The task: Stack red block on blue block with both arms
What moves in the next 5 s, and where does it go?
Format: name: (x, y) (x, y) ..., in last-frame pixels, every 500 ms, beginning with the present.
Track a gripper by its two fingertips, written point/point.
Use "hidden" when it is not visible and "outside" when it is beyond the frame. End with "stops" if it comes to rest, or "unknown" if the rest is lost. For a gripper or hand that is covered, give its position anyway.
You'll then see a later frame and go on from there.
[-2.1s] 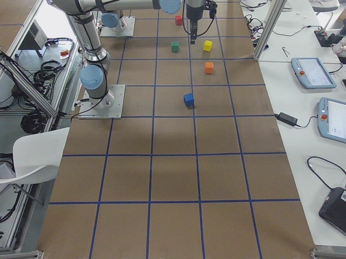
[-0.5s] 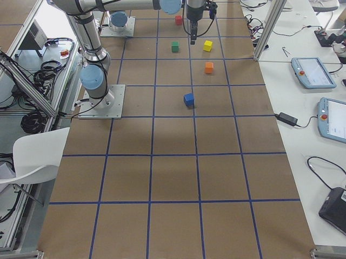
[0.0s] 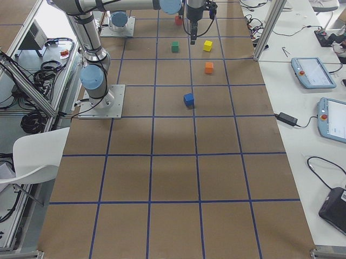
red block: (178, 21) (178, 21) hidden hidden hidden hidden hidden (180, 68) stops
robot's left gripper: (179, 13)/(180, 19) (179, 17)/(180, 23) (179, 18)/(180, 22) (189, 11)/(190, 15) (194, 27)/(195, 30) (185, 52)/(186, 56) (180, 65)/(182, 69) (180, 61)/(182, 68) (186, 44)/(188, 51) (192, 18)/(195, 24) outside/(193, 5)
robot's right gripper: (193, 33)/(193, 44) (193, 33)/(193, 44) (193, 33)/(193, 44) (193, 33)/(193, 44) (192, 34)/(193, 45) (192, 34)/(192, 45) (192, 34)/(192, 45) (192, 34)/(192, 45) (190, 35)/(190, 46) (184, 37)/(184, 47) (178, 53)/(179, 63)

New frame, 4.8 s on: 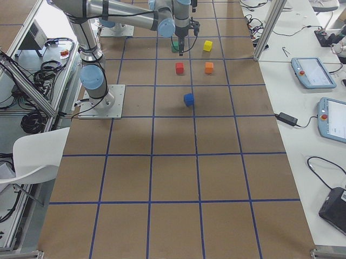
red block: (180, 68) (180, 68) (180, 68) (182, 67) (183, 66) (188, 77) (189, 88) (189, 94) stops
robot's left gripper: (191, 6)/(194, 12) outside stops
robot's right gripper: (181, 46)/(181, 56) (177, 57)/(177, 67) (180, 60)/(180, 70) (179, 65)/(179, 71) (183, 64)/(183, 69) (188, 74)/(189, 79) (189, 88)/(192, 94) (188, 92)/(191, 98) stops

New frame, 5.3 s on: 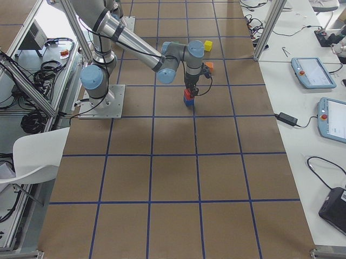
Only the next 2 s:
robot's right gripper: (188, 91)/(192, 97) (188, 88)/(194, 98) (193, 69)/(196, 80) (192, 43)/(194, 54) (192, 39)/(192, 49)

